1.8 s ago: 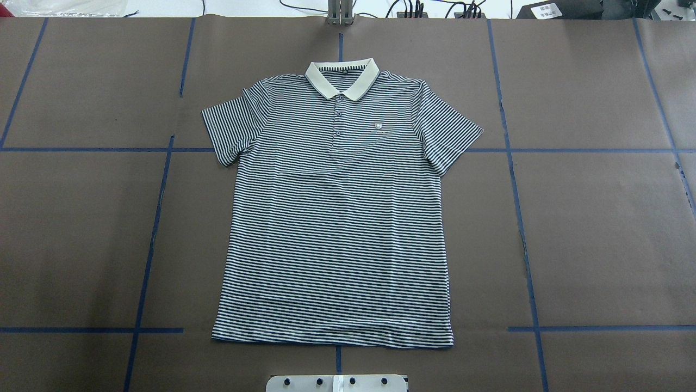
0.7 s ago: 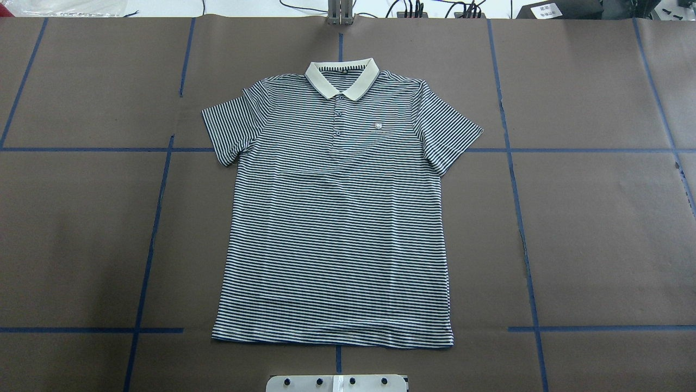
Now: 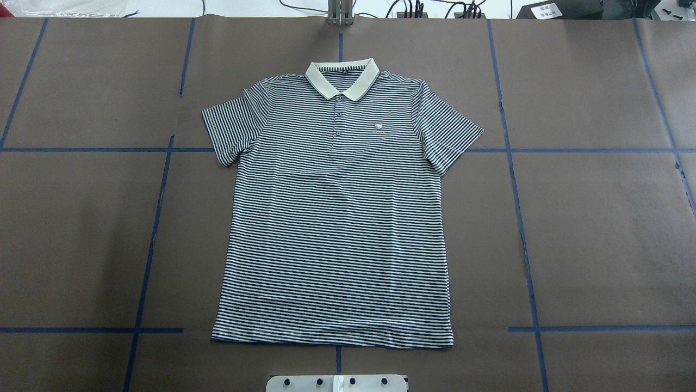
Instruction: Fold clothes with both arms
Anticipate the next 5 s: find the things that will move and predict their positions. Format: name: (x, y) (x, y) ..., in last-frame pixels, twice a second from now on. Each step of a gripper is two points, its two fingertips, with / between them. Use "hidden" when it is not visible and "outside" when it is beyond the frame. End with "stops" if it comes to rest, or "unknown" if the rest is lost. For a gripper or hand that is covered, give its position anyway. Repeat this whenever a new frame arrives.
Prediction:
robot's right gripper: (675, 86)/outside (516, 69)/(553, 71) (465, 93)/(496, 95) (463, 115)/(491, 116) (461, 125)/(488, 125) (457, 129)/(481, 129) (465, 126)/(470, 126) (463, 122)/(463, 122) (417, 110)/(417, 110) (388, 109)/(388, 109) (378, 94)/(403, 95)

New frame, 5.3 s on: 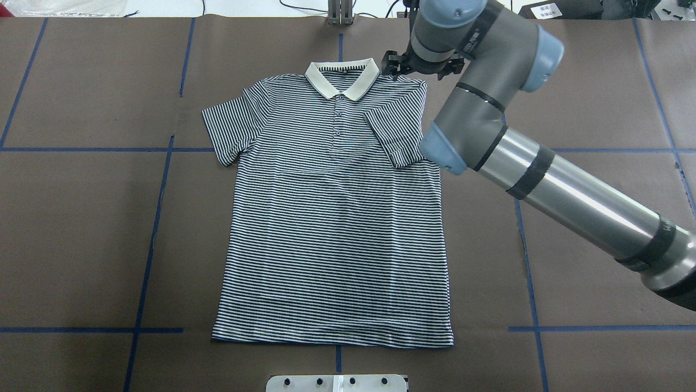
robot's left gripper: outside (55, 62)/(87, 72) (138, 90)/(167, 85) (182, 106)/(205, 101) (193, 106)/(215, 106) (198, 104)/(216, 105) (198, 104)/(216, 105) (201, 107)/(216, 109) (210, 107)/(211, 107) (225, 95)/(226, 95) (265, 88)/(266, 88)
robot's right gripper: (400, 78)/(440, 77) (478, 75)/(520, 70) (505, 76)/(547, 71) (507, 77)/(548, 72) (508, 77)/(549, 72) stops

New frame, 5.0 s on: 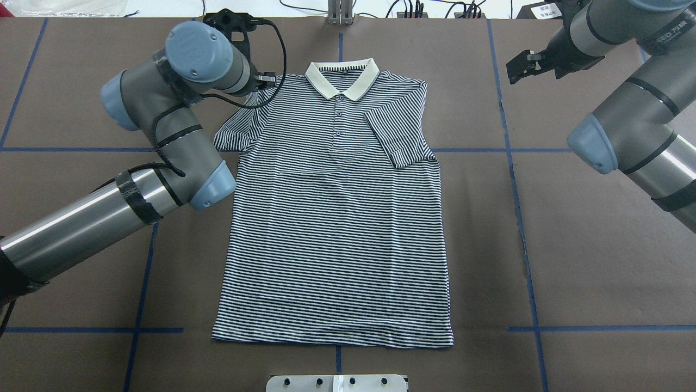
robot's left gripper: (263, 88)/(263, 88) (290, 97)/(290, 97) (284, 99)/(303, 99) (253, 117)/(294, 119) (232, 177)/(272, 182) (211, 253)/(250, 255) (207, 300)/(232, 301) (205, 325)/(224, 325) (207, 330)/(226, 330) (214, 330)/(232, 331) (216, 330)/(232, 331)
robot's right gripper: (511, 81)/(553, 76) (510, 82)/(552, 77) (506, 85)/(548, 81) (466, 117)/(508, 121) (419, 217)/(462, 227) (407, 283)/(447, 293) (411, 290)/(451, 300) stops

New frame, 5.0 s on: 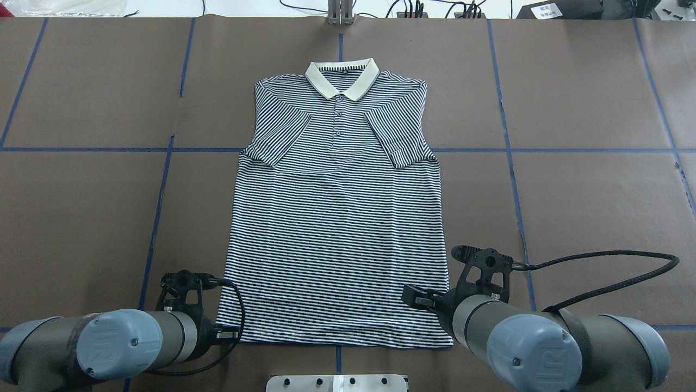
striped polo shirt: (337, 211) (337, 211) (337, 211) (337, 211) (337, 211) (337, 211) (337, 211) (338, 212) (344, 221) (353, 236) (352, 213)
robot's left gripper: (216, 330)/(233, 331) (222, 330)/(223, 330) (224, 330)/(224, 330) (229, 330)/(229, 330) (231, 329)/(231, 329) (231, 329)/(231, 329) (231, 330)/(231, 330) (232, 329)/(232, 329) (238, 334)/(239, 334) (228, 326)/(229, 326) (213, 258)/(213, 258)
robot's right gripper: (412, 291)/(453, 300) (412, 292)/(452, 302) (411, 299)/(450, 309) (422, 320)/(451, 329) (427, 328)/(453, 338) (429, 332)/(455, 341) (431, 333)/(455, 342) (440, 332)/(441, 333) (443, 321)/(444, 321) (496, 321)/(497, 322) (494, 273)/(495, 274)

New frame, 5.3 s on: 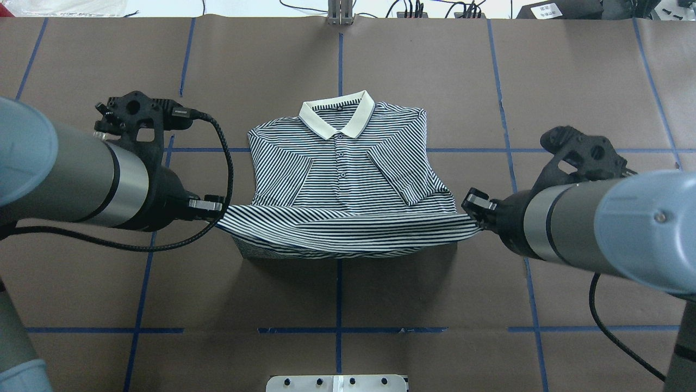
striped polo shirt: (347, 187) (348, 178) (347, 173) (346, 170) stops
robot's left gripper: (209, 214)/(209, 214) (219, 148)/(219, 148) (234, 117)/(235, 117) (245, 111)/(245, 111) (243, 114)/(245, 114) (219, 121)/(245, 125) (206, 173)/(245, 176) (229, 210)/(247, 208) (235, 222)/(253, 221) (240, 227)/(255, 227) (251, 230)/(251, 230)
robot's right gripper: (481, 224)/(482, 224) (472, 137)/(473, 138) (446, 92)/(447, 93) (428, 88)/(429, 89) (427, 103)/(429, 104) (421, 98)/(451, 107) (426, 101)/(465, 111) stops

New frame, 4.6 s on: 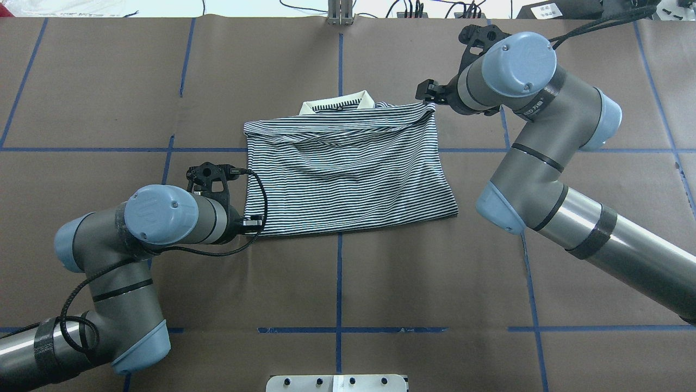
striped polo shirt: (346, 170) (342, 166) (337, 162) (302, 154) (281, 136) (274, 132) (267, 128) stops
robot's left gripper: (241, 228)/(255, 227) (251, 229)/(251, 229) (221, 185)/(221, 185) (176, 120)/(176, 120) (187, 60)/(188, 60) (163, 52)/(181, 59) (154, 54)/(190, 67) stops
robot's right gripper: (426, 101)/(465, 111) (426, 101)/(465, 111) (426, 102)/(466, 111) (426, 102)/(466, 111) (426, 101)/(465, 111) (412, 99)/(450, 110) (365, 88)/(389, 100) (344, 98)/(366, 110) (335, 106)/(357, 118) (331, 107)/(351, 119) (333, 109)/(346, 117)

